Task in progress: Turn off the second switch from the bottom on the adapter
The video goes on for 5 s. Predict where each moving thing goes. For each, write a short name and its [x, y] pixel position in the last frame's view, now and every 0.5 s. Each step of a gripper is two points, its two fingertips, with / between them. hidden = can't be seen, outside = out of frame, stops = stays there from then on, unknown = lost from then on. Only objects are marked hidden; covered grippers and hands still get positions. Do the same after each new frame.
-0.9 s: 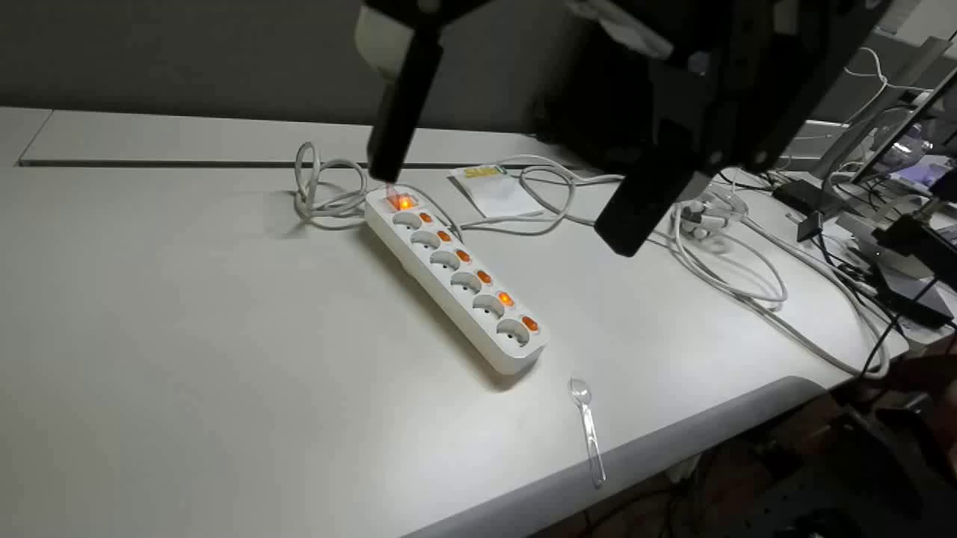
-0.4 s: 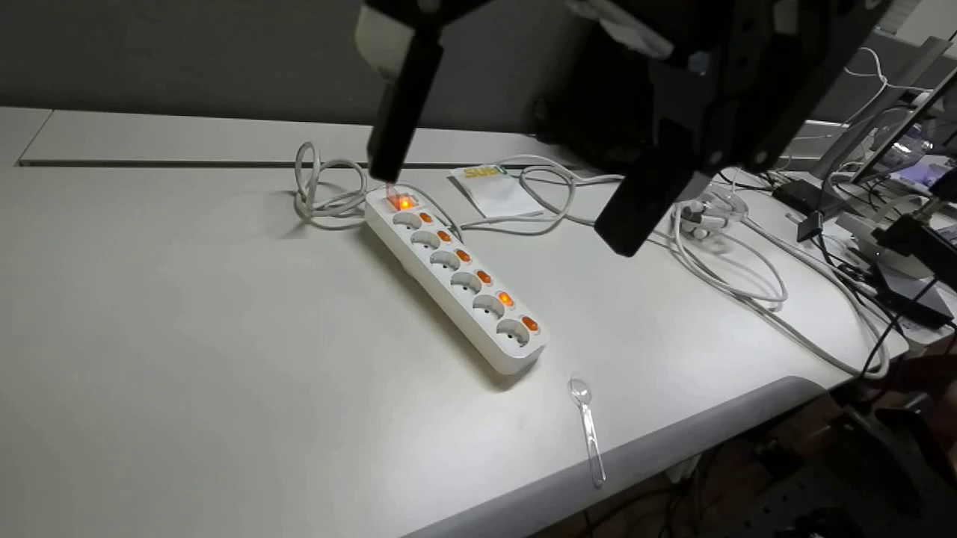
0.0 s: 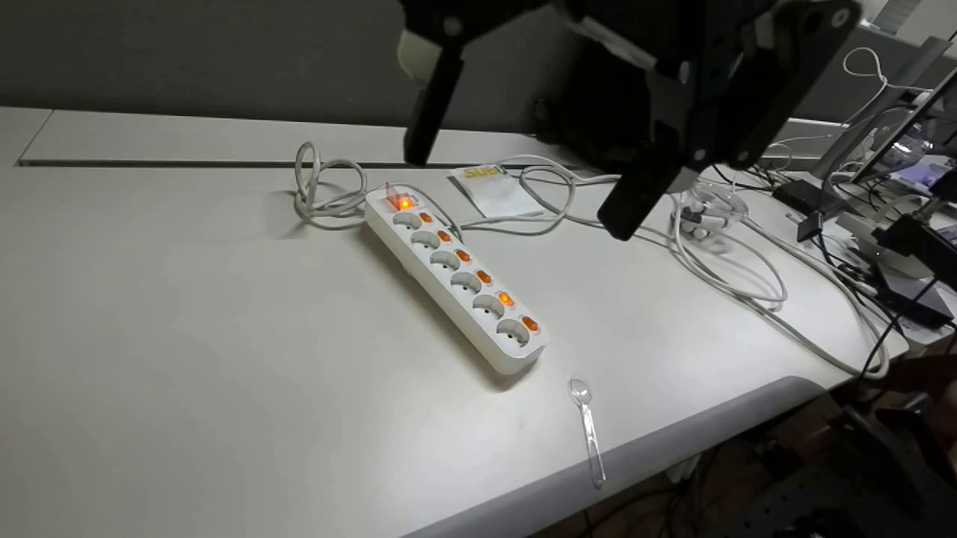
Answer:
black robot gripper: [414, 161]/[613, 230] [458, 176]/[584, 220] [502, 191]/[556, 210] [532, 210]/[538, 213] [530, 242]/[536, 245] [532, 251]/[538, 254] [538, 270]/[543, 274] [532, 277]/[538, 282] [526, 285]/[532, 289] [518, 290]/[524, 294] [508, 290]/[514, 294]

